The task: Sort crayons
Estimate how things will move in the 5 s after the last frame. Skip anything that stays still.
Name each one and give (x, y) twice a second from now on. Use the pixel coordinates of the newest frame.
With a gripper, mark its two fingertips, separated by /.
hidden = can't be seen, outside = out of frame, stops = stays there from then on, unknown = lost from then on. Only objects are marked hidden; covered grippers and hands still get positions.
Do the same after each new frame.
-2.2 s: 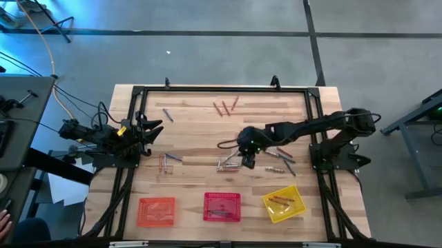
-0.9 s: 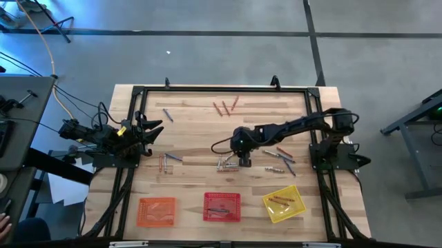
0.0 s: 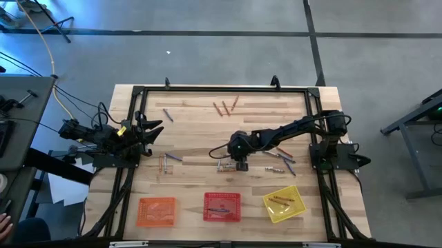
light gray crayon: (230, 156) hidden hidden (227, 141) (225, 139) (225, 136) (226, 134) (225, 137) (224, 139) (221, 139) (217, 139)
robot's left gripper: (162, 122)/(163, 127) (162, 122)/(163, 127) (162, 121)/(163, 126) (165, 124)/(166, 130) (187, 124)/(189, 129) (211, 133)/(212, 139) (216, 135)/(217, 142) stops
robot's right gripper: (232, 158)/(232, 154) (234, 156)/(234, 156) (232, 147)/(232, 146) (230, 141)/(230, 141) (224, 138)/(224, 138) (225, 135)/(225, 135) (227, 133)/(227, 133) (227, 140)/(227, 140) (225, 140)/(225, 140) (220, 140)/(220, 140) (216, 139)/(216, 139)

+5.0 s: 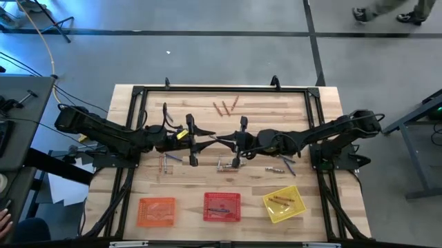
light gray crayon: (217, 139) (211, 145) (205, 151) (195, 161) (171, 190) hidden hidden hidden hidden (162, 209) (162, 209)
robot's left gripper: (216, 134)/(217, 140) (216, 137)/(217, 138) (216, 135)/(216, 135) (198, 160)/(198, 160) (180, 189)/(180, 189) (166, 197)/(166, 197) (160, 202)/(162, 203) (172, 197)/(175, 200) (199, 171)/(201, 175) (208, 153)/(210, 158) (210, 151)/(211, 156)
robot's right gripper: (216, 139)/(216, 139) (216, 139)/(216, 138) (229, 143)/(231, 135) (241, 148)/(243, 142) (243, 148)/(244, 142) (243, 148)/(245, 142) (243, 148)/(245, 142) (245, 146)/(246, 139) (277, 137)/(281, 132) (286, 148)/(290, 144) (283, 152)/(287, 148)

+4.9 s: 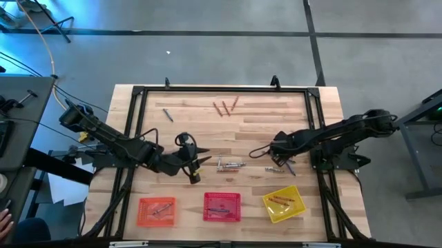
red crayon: hidden hidden hidden hidden (256, 150) (250, 151) (244, 153) (239, 154) (236, 155) stops
robot's left gripper: (210, 151)/(211, 156) (210, 151)/(211, 156) (210, 151)/(211, 156) (210, 150)/(211, 155) (220, 155)/(221, 161) (238, 155)/(239, 161) (242, 156)/(243, 164) (242, 154)/(243, 164) (243, 156)/(243, 162) stops
robot's right gripper: (283, 152)/(287, 148) (281, 152)/(285, 149) (282, 150)/(283, 150) (271, 143)/(271, 142) (257, 149)/(257, 149) (252, 152)/(252, 152) (248, 152)/(248, 152) (237, 153)/(237, 153) (235, 154)/(235, 154) (234, 155)/(235, 153) (239, 157)/(243, 148)

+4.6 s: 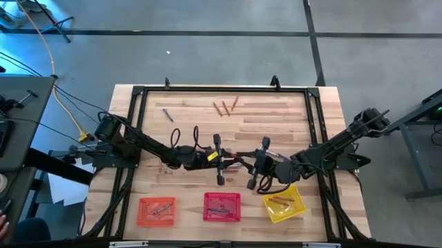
red crayon: (236, 156) (236, 158) (235, 160) (236, 164) (237, 173) (237, 174) (248, 180) (267, 192) (279, 201) stops
robot's left gripper: (243, 158)/(243, 158) (243, 161)/(243, 161) (242, 164)/(242, 164) (242, 167)/(242, 167) (245, 172)/(245, 172) (245, 173)/(245, 173) (252, 180)/(252, 180) (274, 195)/(274, 195) (280, 202)/(279, 204) (283, 200)/(281, 206) (264, 190)/(262, 196)
robot's right gripper: (234, 156)/(236, 152) (243, 157)/(246, 148) (252, 159)/(256, 151) (247, 162)/(251, 154) (242, 170)/(244, 162) (243, 177)/(245, 169) (251, 189)/(252, 179) (260, 191)/(262, 180) (260, 191)/(262, 180) (261, 191)/(262, 180) (288, 154)/(293, 148)

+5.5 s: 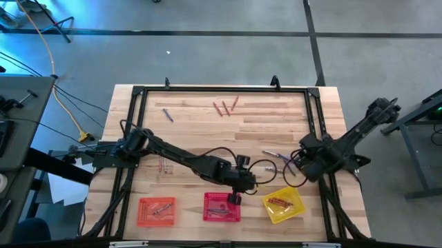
blue crayon: (289, 167) (289, 167) (289, 167) (289, 167) (289, 167) (289, 167) (289, 167) (289, 167) (289, 167) hidden (240, 174)
robot's left gripper: (251, 178)/(250, 183) (238, 154)/(238, 159) (219, 138)/(219, 144) (207, 132)/(207, 138) (205, 130)/(205, 135) (203, 129)/(204, 134) (203, 128)/(204, 133) (200, 128)/(201, 133) (198, 128)/(199, 133) (198, 130)/(199, 135) (198, 136)/(200, 141)
robot's right gripper: (301, 151)/(306, 147) (296, 156)/(300, 153) (285, 152)/(289, 148) (285, 157)/(289, 152) (287, 167)/(292, 164) (285, 169)/(290, 165) (284, 167)/(289, 164) (287, 165)/(287, 165) (284, 164)/(285, 164) (265, 156)/(265, 156) (239, 172)/(239, 172)

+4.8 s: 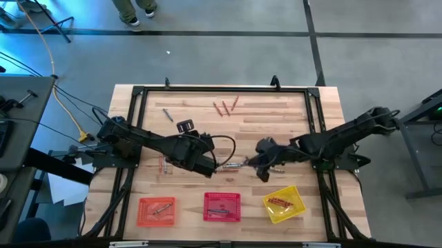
blue crayon: (248, 163) (229, 191) (220, 200) stops
robot's left gripper: (198, 134)/(200, 139) (198, 138)/(201, 143) (198, 144)/(201, 149) (199, 145)/(201, 150) (199, 145)/(201, 150) (199, 146)/(201, 151) (198, 147)/(201, 152) (198, 147)/(201, 152) (198, 147)/(201, 152) (198, 147)/(201, 152) (188, 141)/(191, 145)
robot's right gripper: (249, 162)/(249, 162) (227, 191)/(227, 191) (216, 201)/(216, 201) (218, 202)/(218, 198) (228, 194)/(228, 188) (243, 163)/(245, 158) (245, 161)/(247, 156) (243, 164)/(244, 159) (242, 165)/(243, 161) (242, 163)/(242, 163) (241, 155)/(241, 155)

